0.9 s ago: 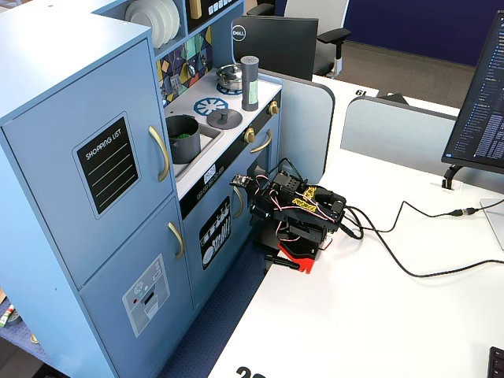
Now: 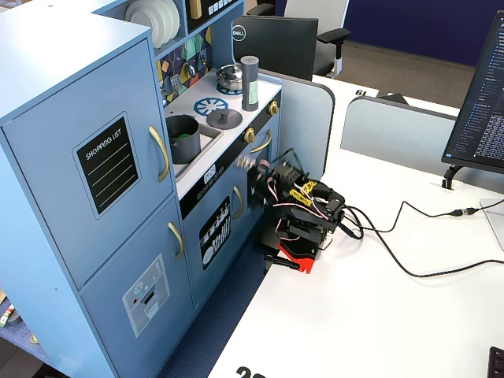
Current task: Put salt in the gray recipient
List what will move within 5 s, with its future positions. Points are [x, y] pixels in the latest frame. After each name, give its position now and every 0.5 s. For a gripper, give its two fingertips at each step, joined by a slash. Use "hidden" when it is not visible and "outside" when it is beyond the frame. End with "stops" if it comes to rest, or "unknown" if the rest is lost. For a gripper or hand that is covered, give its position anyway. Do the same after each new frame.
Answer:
gray cylindrical salt shaker: [250, 83] [250, 83] [250, 83] [249, 83] [248, 81] [247, 80] [210, 75] [192, 93] [174, 110] stops
black robot gripper: [249, 209]/[252, 211] [243, 159]/[254, 157] [237, 108]/[256, 102] [236, 92]/[255, 87] [235, 85]/[253, 81] [234, 78]/[251, 76] [204, 68]/[218, 67] [183, 82]/[193, 92] [162, 96]/[168, 117] [163, 98]/[168, 119] [161, 94]/[166, 116]

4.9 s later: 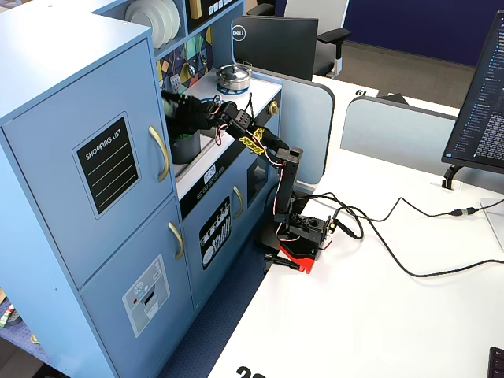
gray cylindrical salt shaker: [172, 108] [174, 111] [183, 79] [218, 78] [247, 78] [247, 81] stops
black robot gripper: [161, 93]/[166, 115] [162, 97]/[168, 118] [175, 66]/[187, 81] [208, 71]/[223, 76] [234, 75]/[251, 73] [233, 81]/[252, 77] [232, 86]/[253, 82] [233, 93]/[255, 87] [245, 161]/[255, 161] [247, 200]/[253, 202] [248, 219]/[253, 220]

